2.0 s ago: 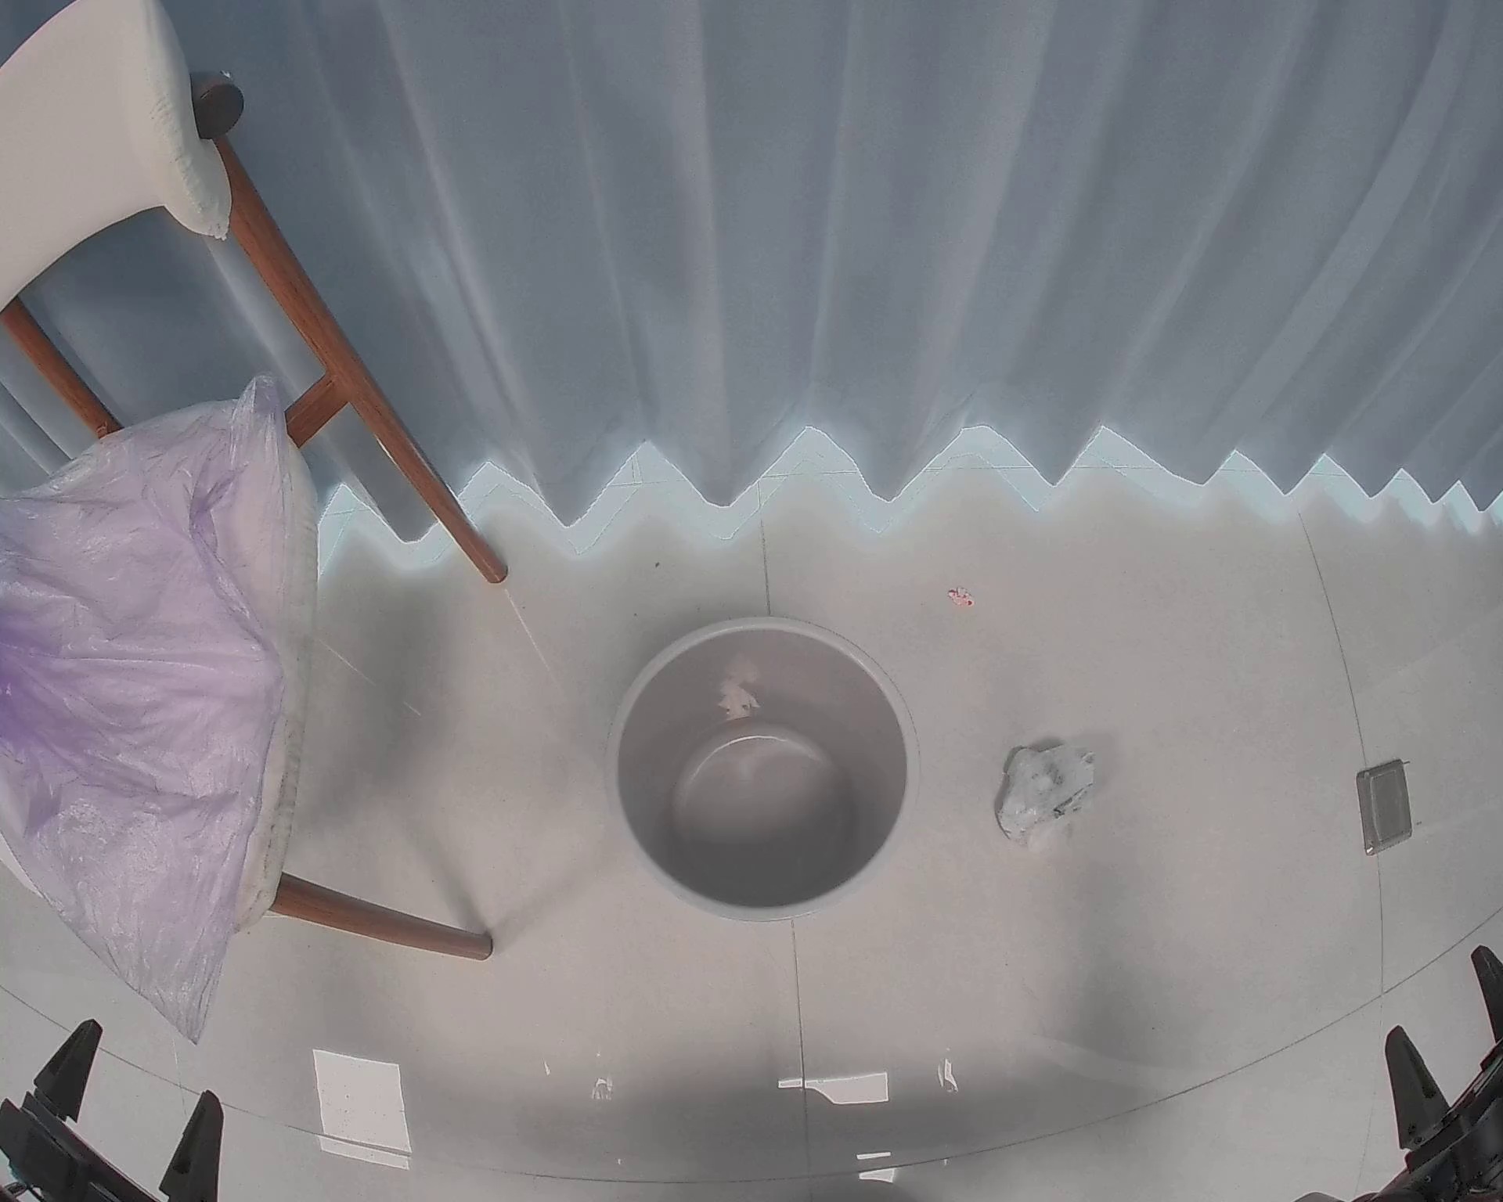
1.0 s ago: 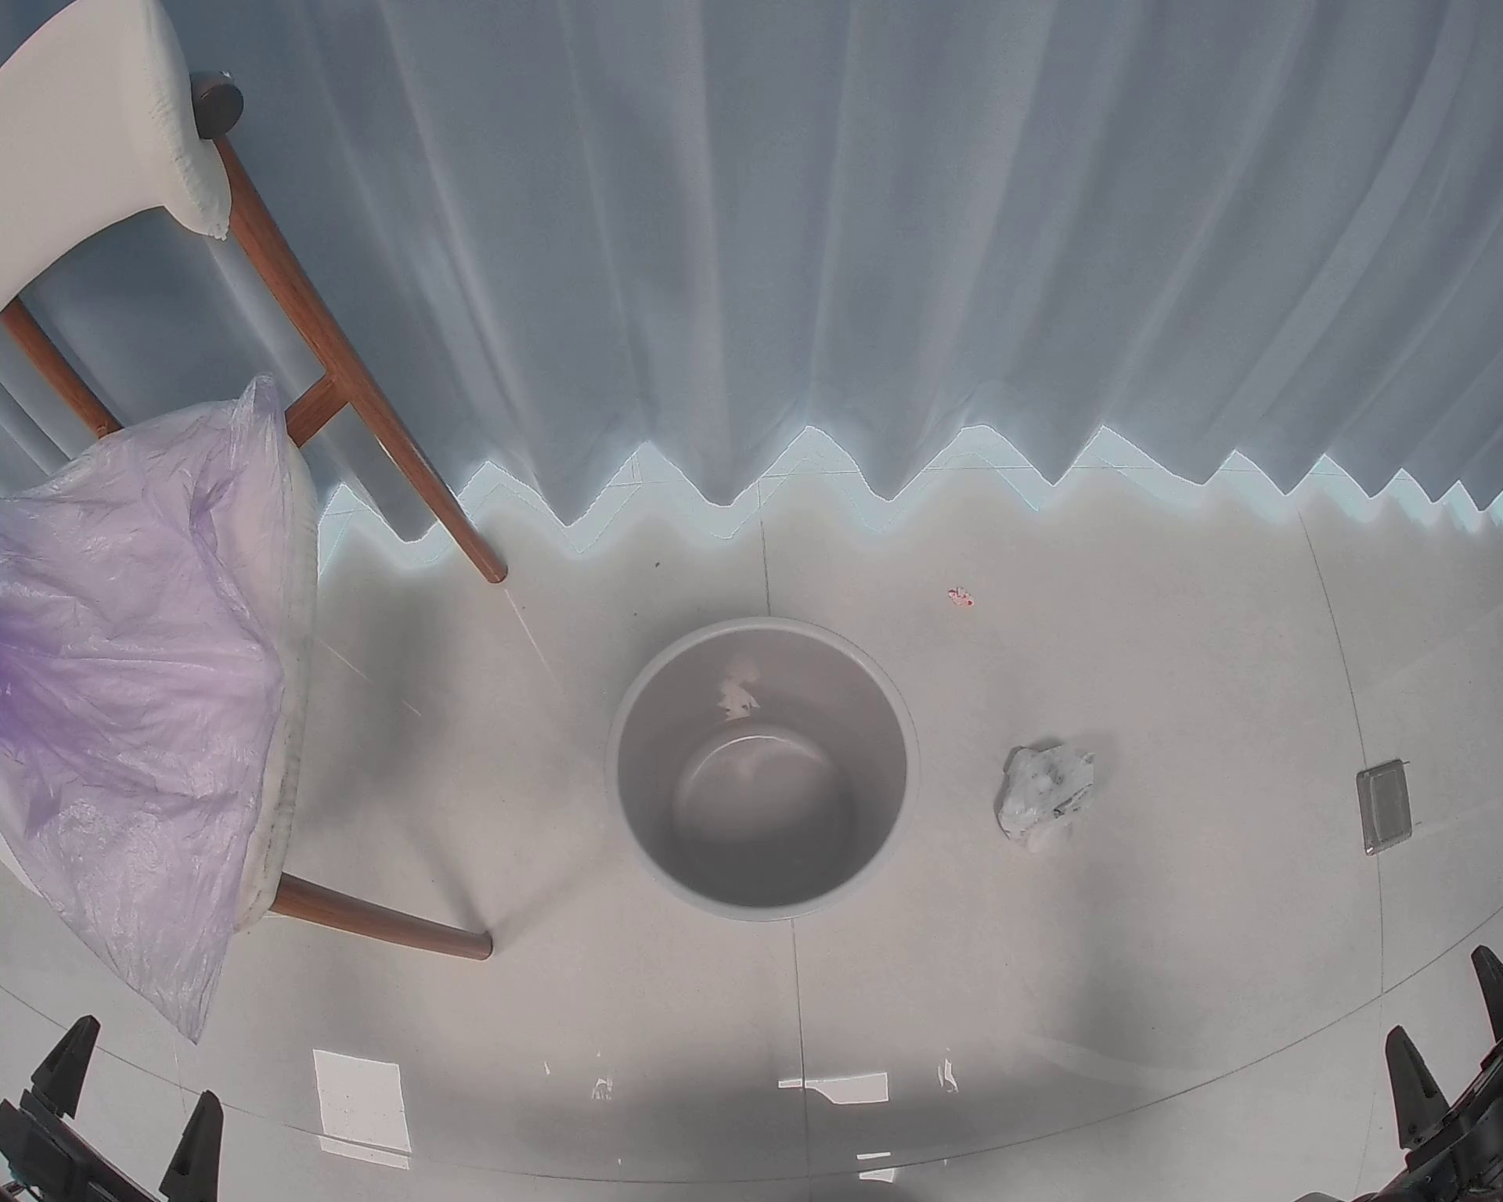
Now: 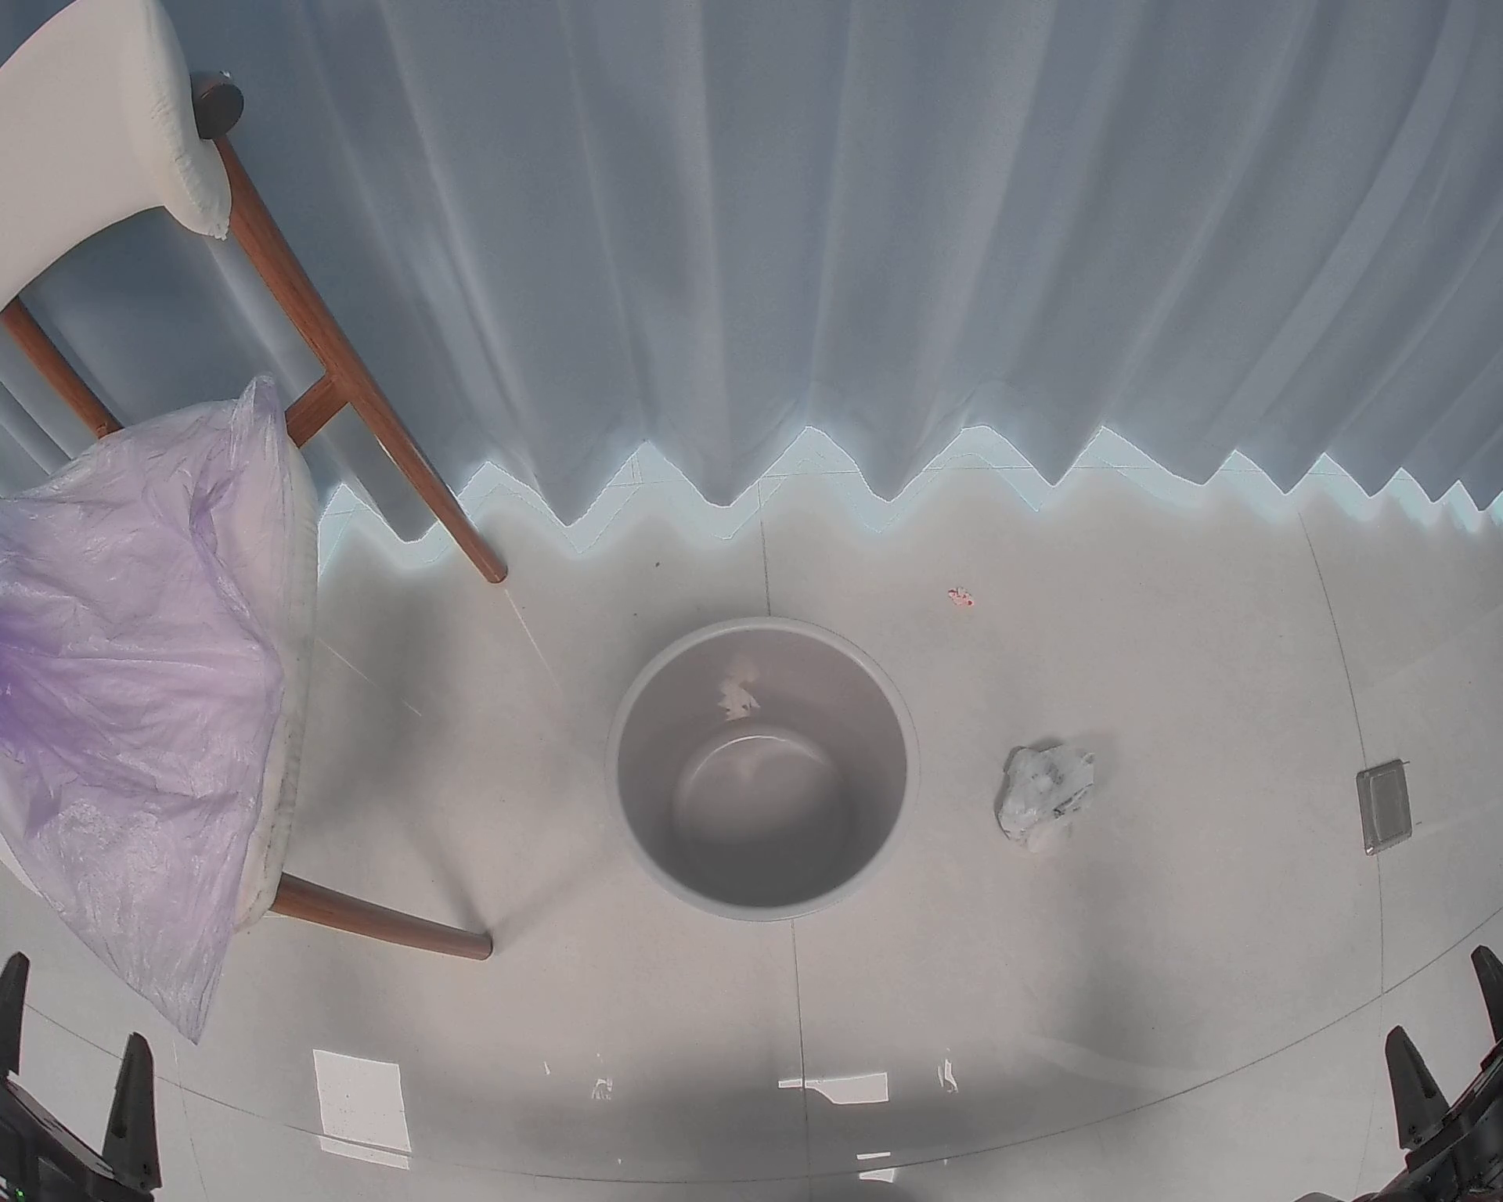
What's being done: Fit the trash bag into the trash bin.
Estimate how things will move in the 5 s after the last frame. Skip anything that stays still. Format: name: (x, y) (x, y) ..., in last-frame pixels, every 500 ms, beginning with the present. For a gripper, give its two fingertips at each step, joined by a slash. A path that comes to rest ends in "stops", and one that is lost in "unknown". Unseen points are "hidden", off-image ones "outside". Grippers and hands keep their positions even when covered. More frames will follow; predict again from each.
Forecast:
robot's left gripper: (27, 959)/(141, 1039) (36, 955)/(157, 1077) outside/(95, 1048) (1, 887)/(109, 1037) (22, 795)/(123, 949) (77, 740)/(192, 915) (111, 699)/(232, 854) (197, 677)/(320, 809) (218, 612)/(347, 682) (223, 587)/(349, 649) (204, 556)/(323, 626)

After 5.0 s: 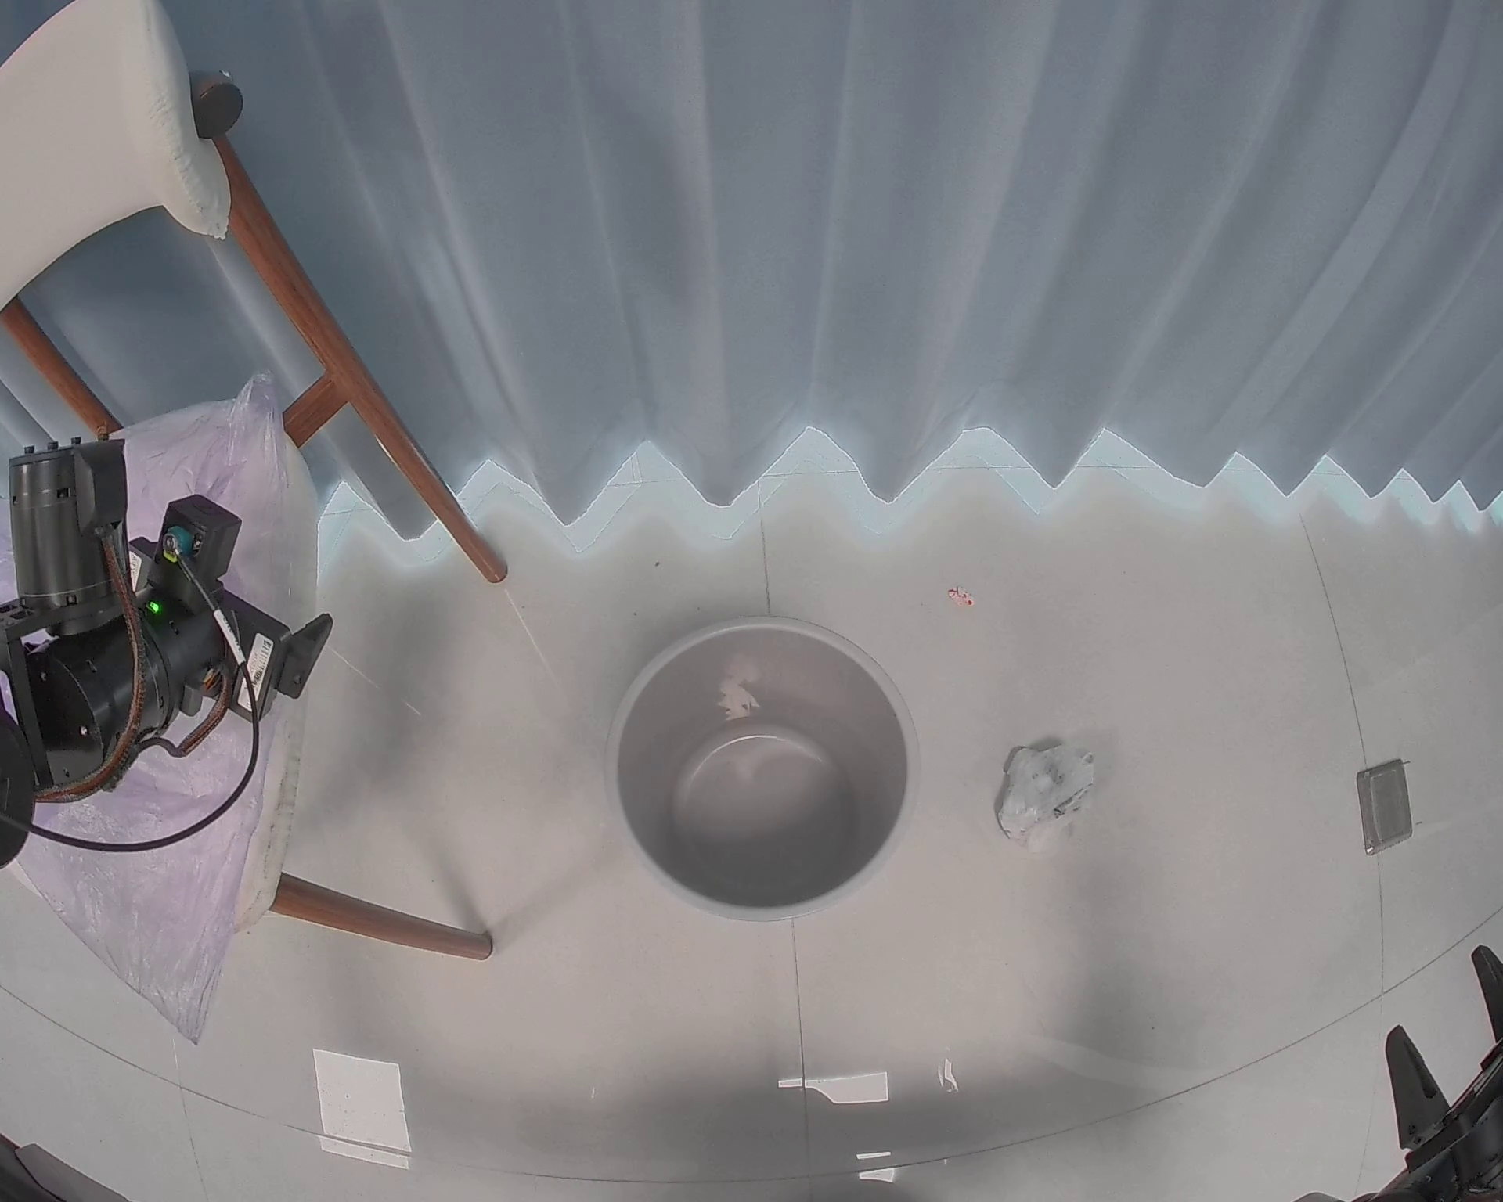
purple plastic trash bag: (136, 686) (139, 681) (157, 686) (171, 701) (201, 712) (273, 711) (365, 704) (457, 696) (555, 707) (654, 736) (706, 750)
robot's left gripper: (204, 556)/(323, 626) (255, 602)/(267, 609) (274, 574)/(280, 577) (280, 598)/(285, 600) (315, 631)/(320, 632) (349, 626)/(352, 628) (461, 527)/(464, 525) (591, 407)/(594, 402) (761, 542)/(766, 540) (850, 593)/(857, 593) (799, 606)/(804, 606)

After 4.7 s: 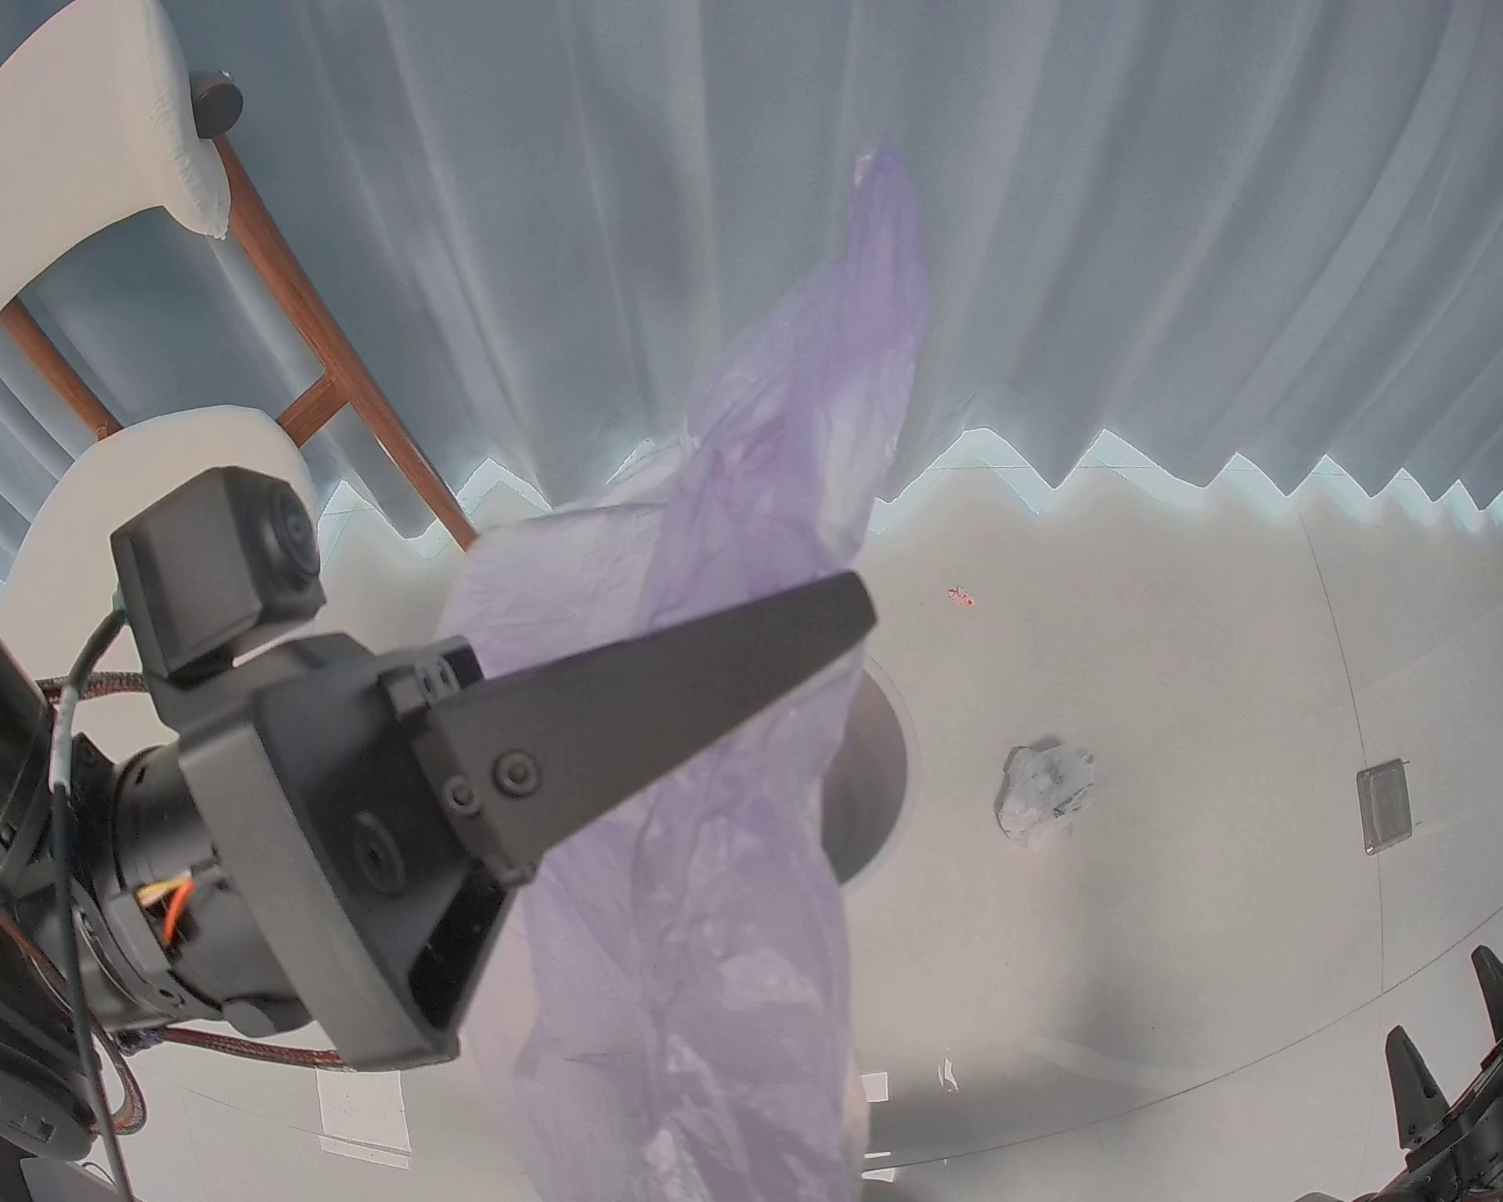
purple plastic trash bag: (693, 749) (715, 751) (738, 754) (761, 756) (731, 776) (715, 789) (700, 779) (685, 769) (676, 762) stops
robot's left gripper: (850, 602)/(856, 602) (760, 587)/(765, 587) (745, 572)/(751, 572) (709, 609)/(714, 610) (701, 659)/(706, 660) (685, 665)/(691, 667) (673, 647)/(679, 649) (646, 615)/(652, 617) (651, 636)/(657, 639) stops
robot's right gripper: (1391, 1039)/(1470, 962) (1391, 1039)/(1470, 962) (1391, 1039)/(1470, 962) (1391, 1039)/(1470, 962) (1391, 1039)/(1470, 962) (1391, 1039)/(1470, 962) (1391, 1039)/(1470, 962) (1392, 1039)/(1470, 962) (1395, 1033)/(1473, 960) (1399, 1028)/(1477, 958) (1459, 985)/outside

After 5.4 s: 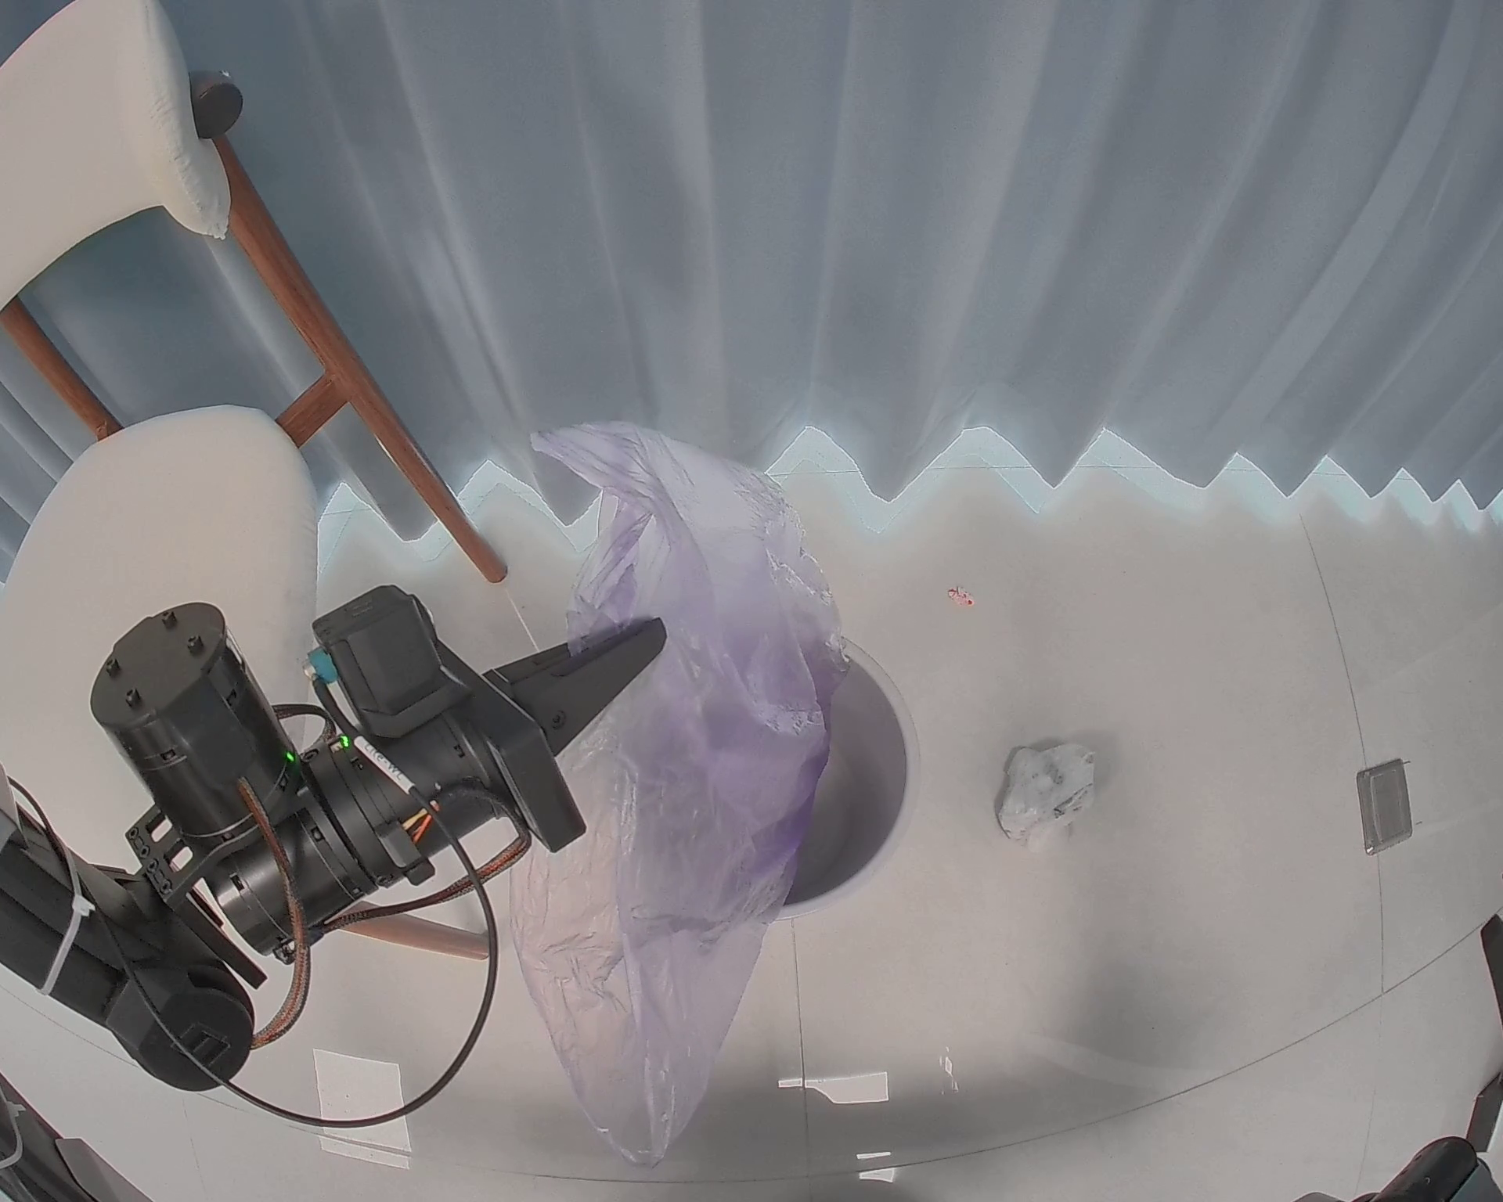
purple plastic trash bag: (676, 758) (674, 761) (665, 768) (662, 770) (662, 771) (662, 772) (664, 772) (669, 760) (679, 725) (685, 702) (675, 755)
robot's left gripper: (649, 631)/(656, 634) (644, 628)/(650, 631) (627, 622)/(633, 624) (624, 620)/(631, 622) (625, 622)/(631, 624) (625, 621)/(631, 623) (627, 620)/(633, 622) (626, 620)/(632, 623) (629, 628)/(635, 630) (634, 640)/(640, 643) (633, 685)/(639, 687)
robot's right gripper: (1485, 932)/(1501, 882) (1360, 887)/(1380, 863) (1175, 937)/(1227, 926) (997, 1057)/(1069, 1023) (839, 1086)/(907, 1030) (769, 1133)/(773, 1130) (654, 1121)/(658, 1118) (644, 973)/(648, 972) (694, 782)/(698, 782) (699, 839)/(704, 839) (762, 999)/(766, 998)

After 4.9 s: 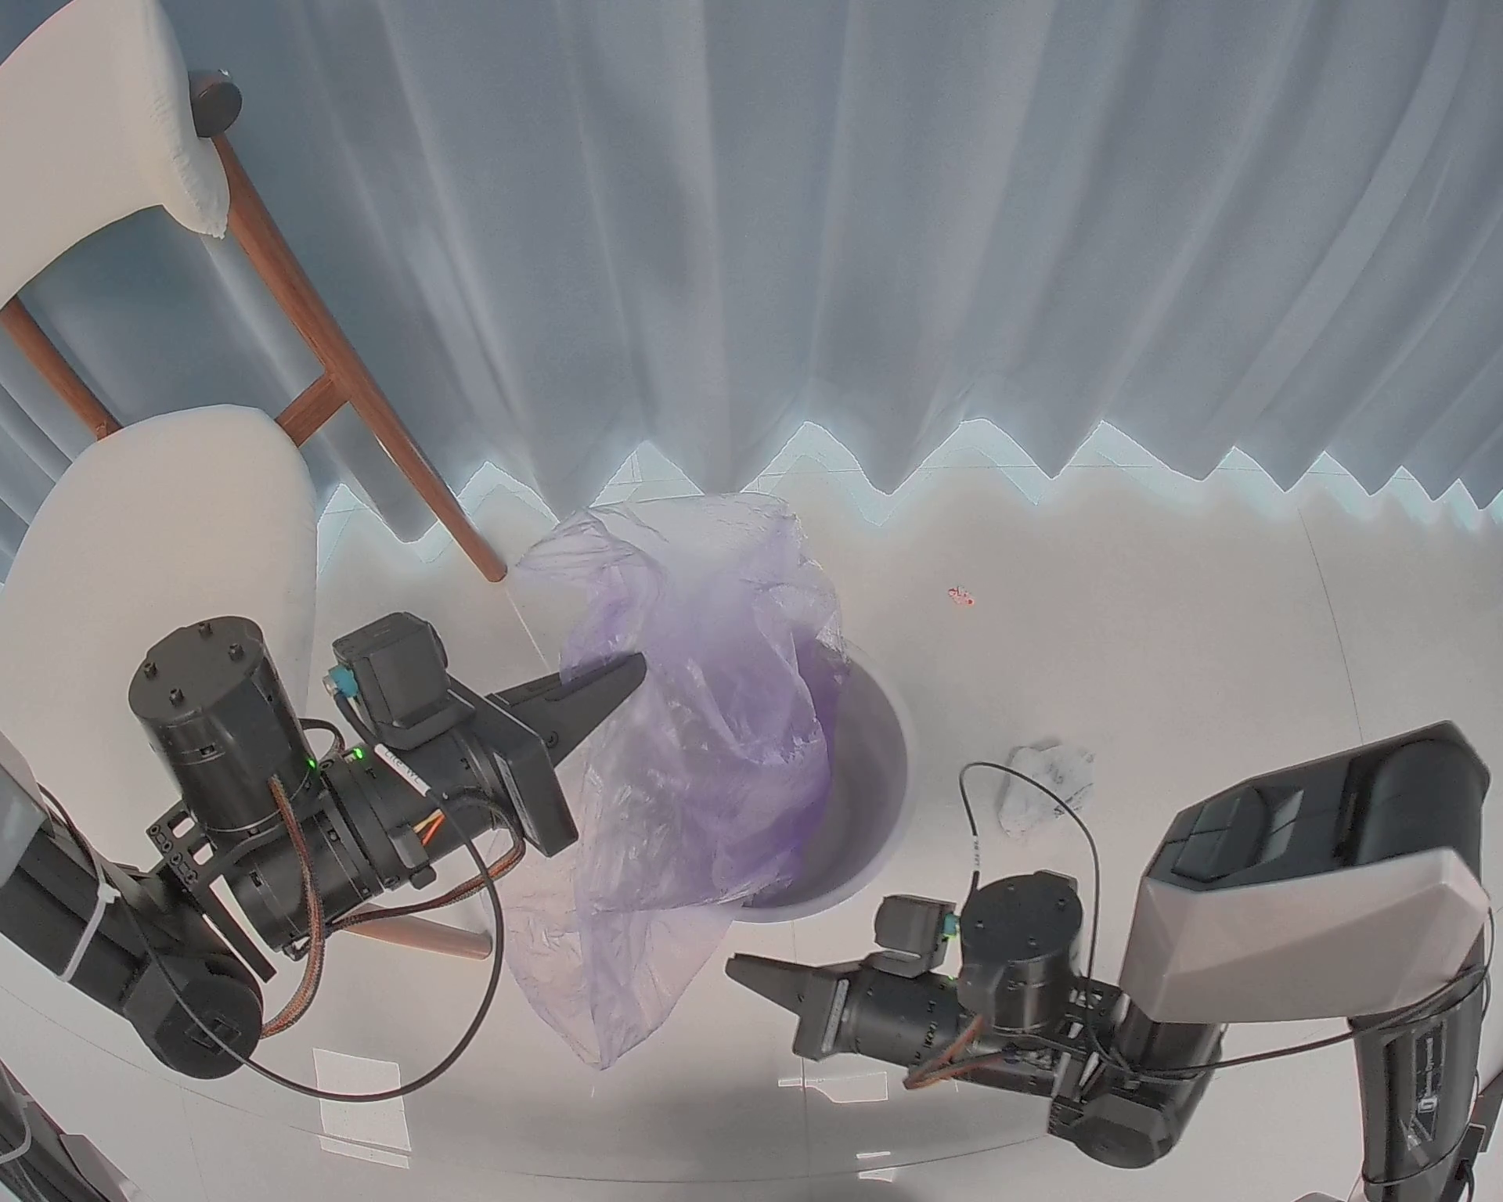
purple plastic trash bag: (672, 751) (690, 770) (701, 781) (708, 796) (705, 811) (701, 826) (705, 824) (709, 825) (714, 825) (727, 820) (740, 818)
robot's left gripper: (632, 666)/(638, 669) (655, 794)/(661, 797) (699, 916)/(704, 921) (712, 957)/(717, 963) (702, 936)/(707, 941) (686, 883)/(691, 887) (683, 868)/(688, 871) (733, 881)/(738, 885) (739, 803)/(744, 809) (778, 865)/(783, 871) (812, 910)/(817, 917)
robot's right gripper: (733, 975)/(738, 974) (882, 891)/(885, 891) (847, 644)/(851, 644) (740, 681)/(743, 680) (734, 815)/(738, 814) (736, 847)/(739, 845) (850, 687)/(854, 687) (941, 642)/(944, 643) (948, 693)/(955, 696) (843, 767)/(921, 773) (827, 801)/(924, 789)

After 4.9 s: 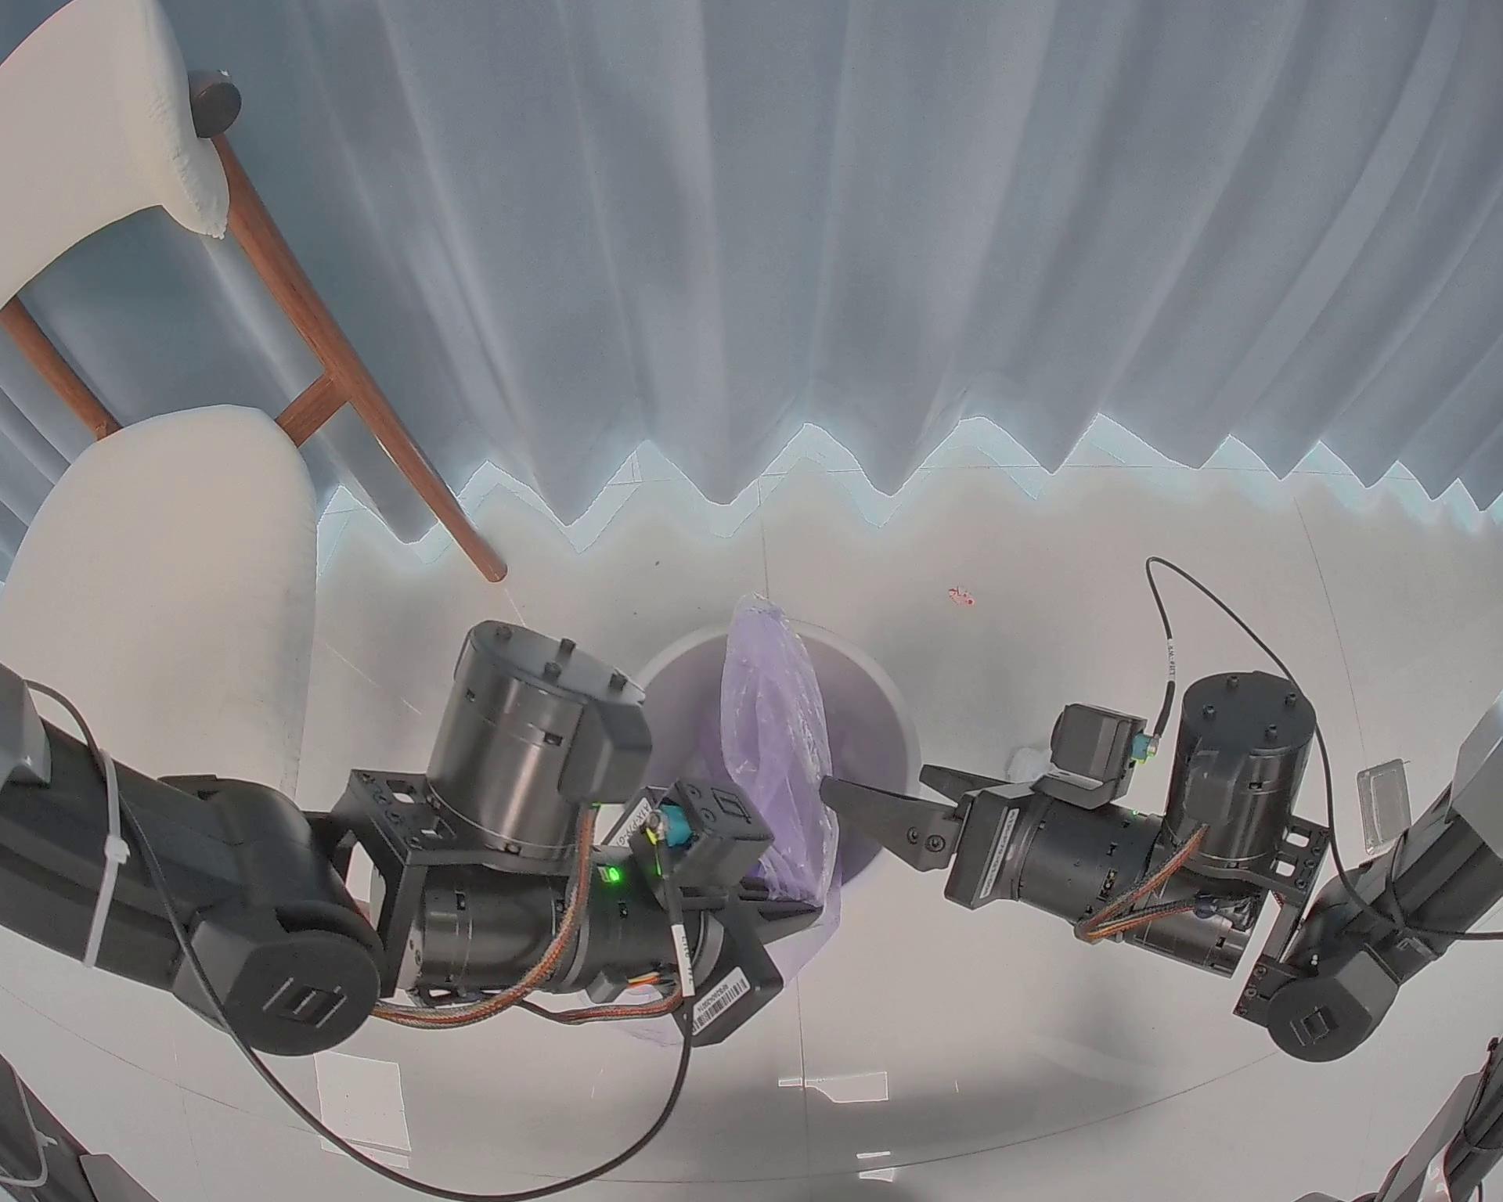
purple plastic trash bag: (737, 817) (749, 820) (760, 821) (768, 817) (777, 817) (787, 817) (787, 812) (790, 814) (791, 815) (789, 817) (775, 829)
robot's left gripper: (807, 904)/(812, 911) (816, 917)/(821, 923) (832, 908)/(836, 915) (802, 896)/(807, 903) (822, 863)/(827, 869) (790, 825)/(834, 871) (680, 787)/(817, 873) (574, 839)/(691, 922) (588, 875)/(699, 956) (673, 875)/(680, 880) (644, 859)/(650, 862)
robot's right gripper: (827, 800)/(923, 788) (830, 784)/(926, 768) (830, 790)/(931, 774) (835, 763)/(935, 752) (865, 763)/(870, 763) (880, 714)/(886, 714) (893, 666)/(898, 666) (897, 672)/(902, 672) (897, 673)/(902, 673) (896, 678)/(901, 678) (897, 703)/(902, 702)

